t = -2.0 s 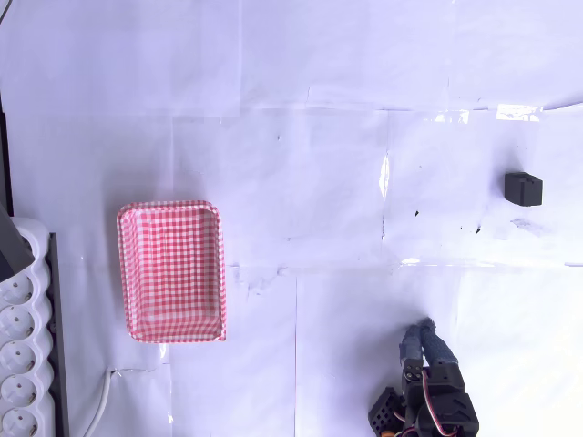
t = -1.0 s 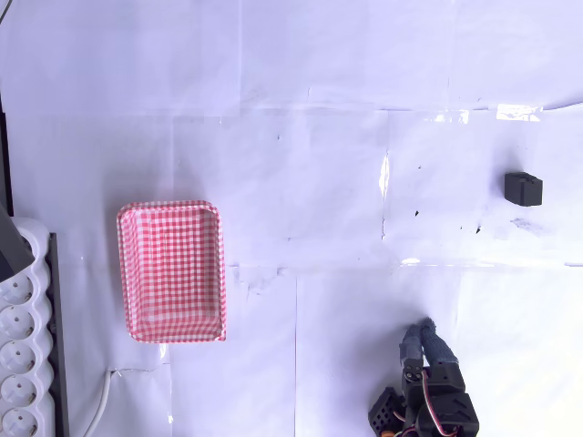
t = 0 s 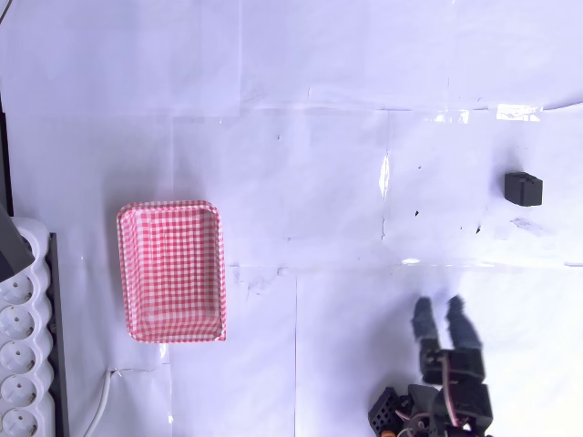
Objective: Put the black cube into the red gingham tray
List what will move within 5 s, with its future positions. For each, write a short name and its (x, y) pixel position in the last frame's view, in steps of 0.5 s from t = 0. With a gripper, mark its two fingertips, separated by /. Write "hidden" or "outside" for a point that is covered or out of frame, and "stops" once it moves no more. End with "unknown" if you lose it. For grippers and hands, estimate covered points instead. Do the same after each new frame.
black cube: (523, 188) (523, 188) (523, 188) (523, 188) (523, 188) (522, 188) (522, 188) (526, 188) (532, 187) (519, 201) (441, 226)
robot gripper: (424, 298)/(456, 298) (424, 279)/(499, 285) (434, 247)/(519, 255) (452, 217)/(538, 226) (463, 194)/(551, 204) (461, 178)/(550, 186) (469, 166)/(551, 175) (495, 159)/(553, 170) (513, 157)/(555, 168) (493, 178)/(533, 189) (414, 212)/(449, 214)

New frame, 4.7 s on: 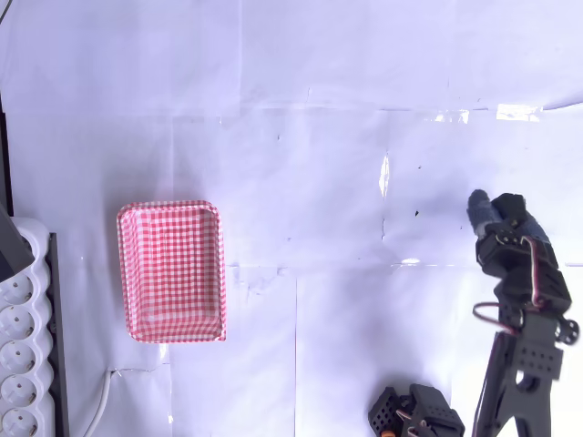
black cube: (508, 210) (395, 236) (282, 261) (169, 287) (181, 272) (188, 263) stops
robot gripper: (478, 192)/(516, 204) (372, 225)/(404, 221) (265, 257)/(292, 239) (159, 290)/(180, 256) (157, 287)/(185, 247) (156, 311)/(193, 261) (255, 336)/(290, 296) (414, 310)/(433, 300) (425, 305)/(439, 300) (414, 326)/(428, 319) (414, 326)/(428, 319)

